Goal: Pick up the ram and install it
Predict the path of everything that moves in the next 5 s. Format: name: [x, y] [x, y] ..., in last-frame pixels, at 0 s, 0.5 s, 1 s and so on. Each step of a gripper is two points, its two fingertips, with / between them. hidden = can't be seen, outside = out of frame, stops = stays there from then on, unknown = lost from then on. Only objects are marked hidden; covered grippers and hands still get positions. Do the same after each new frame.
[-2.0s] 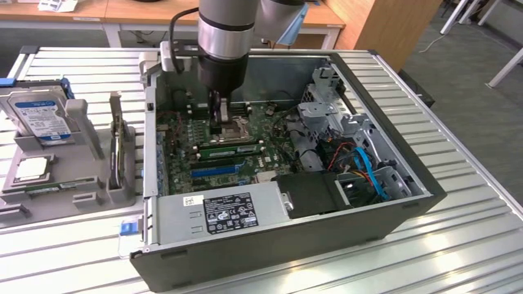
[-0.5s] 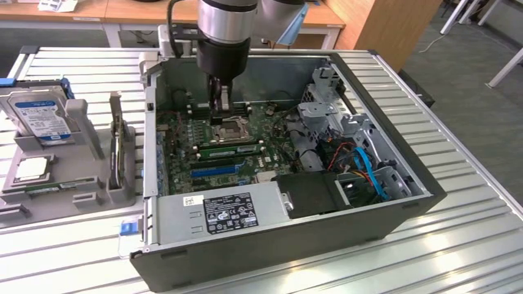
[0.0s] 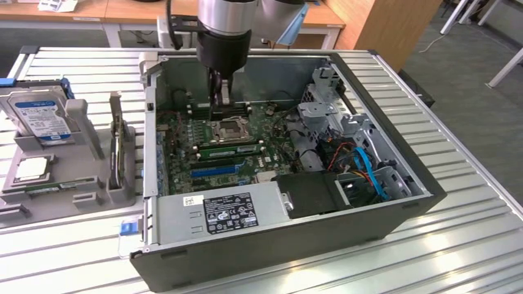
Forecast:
black robot gripper: [217, 121]/[217, 118] [217, 117]/[217, 114] [217, 113]/[217, 110] [217, 111]/[217, 109] [217, 110]/[217, 108] [220, 110]/[220, 108] [224, 110]/[224, 108] [230, 109]/[230, 107] [236, 109]/[236, 107] [241, 109]/[241, 107] [245, 109]/[245, 107]

